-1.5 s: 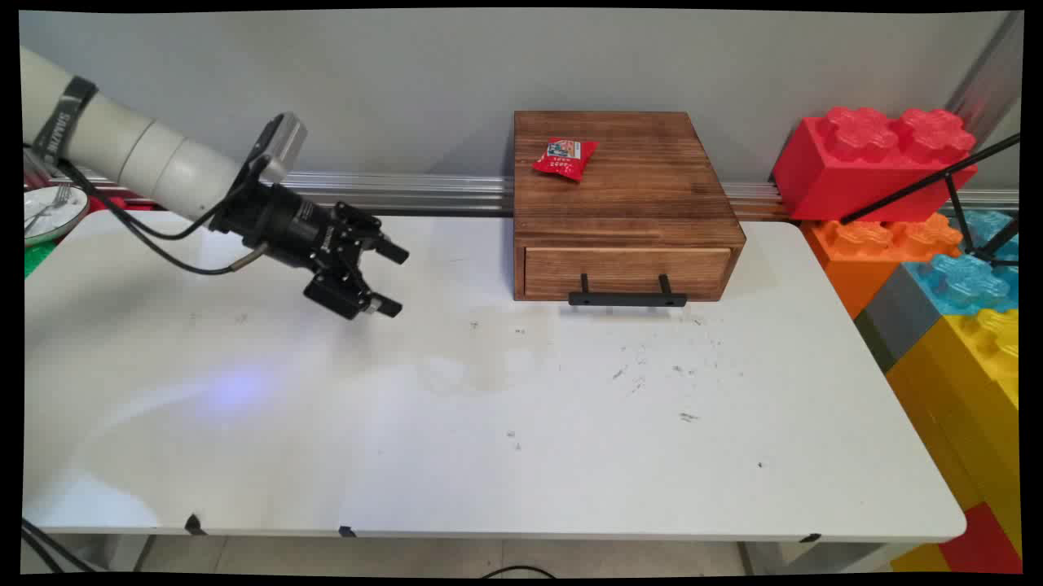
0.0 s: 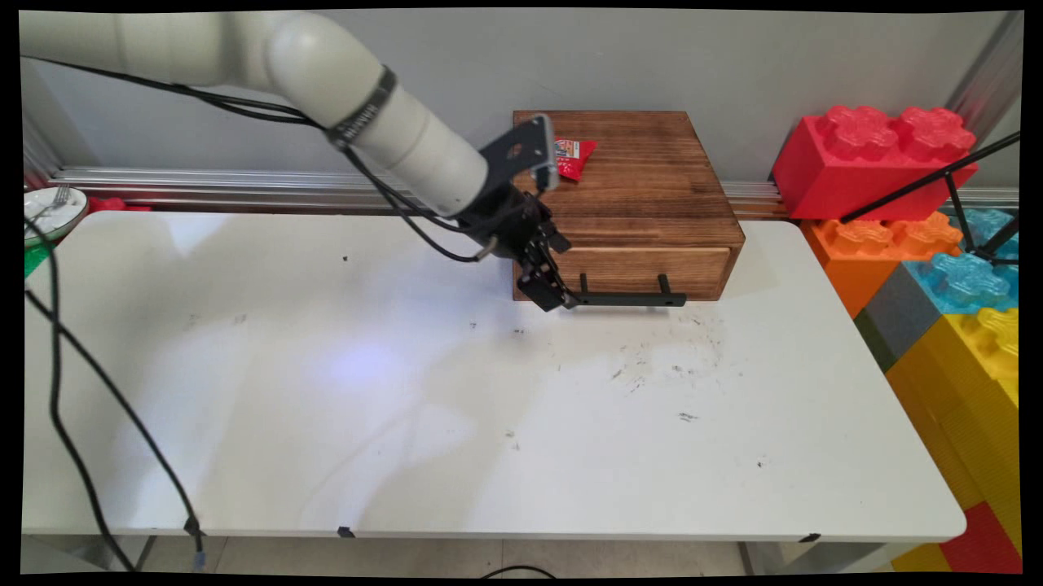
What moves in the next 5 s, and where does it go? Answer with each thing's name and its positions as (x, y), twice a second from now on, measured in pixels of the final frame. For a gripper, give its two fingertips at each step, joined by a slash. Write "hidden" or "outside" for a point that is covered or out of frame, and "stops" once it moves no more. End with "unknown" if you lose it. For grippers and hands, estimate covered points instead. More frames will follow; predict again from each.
wooden drawer with black handle: (619, 236) (619, 236) (619, 236) (619, 236) (619, 236) (620, 239) (623, 249) (628, 263) (631, 275) (634, 285) (637, 296)
black two-finger gripper: (567, 247)/(574, 303) (591, 266)/(598, 320) (607, 276)/(614, 330) (617, 286)/(624, 338) (622, 293)/(630, 346) (625, 302)/(634, 357) (629, 315)/(638, 373) (633, 334)/(643, 394) (638, 350)/(647, 412) (641, 365)/(650, 429) (643, 379)/(653, 445)

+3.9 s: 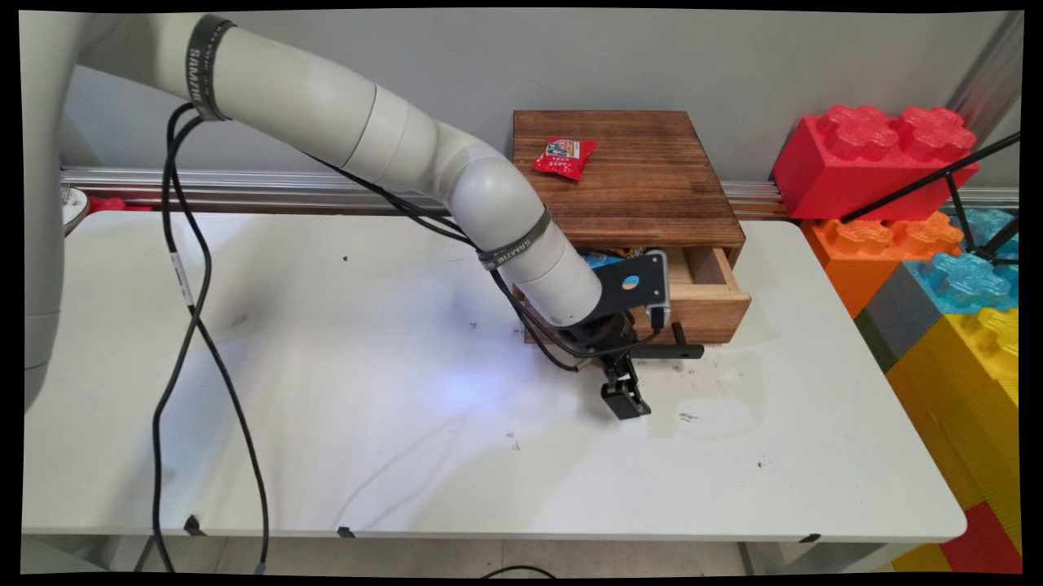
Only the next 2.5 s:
wooden drawer with black handle: (631, 273) (634, 284) (637, 294) (639, 305) (642, 315) (644, 324)
black two-finger gripper: (637, 348)/(647, 410) (640, 363)/(650, 426) (643, 377)/(653, 443) (646, 392)/(656, 459) (649, 406)/(660, 474) (652, 418)/(663, 488)

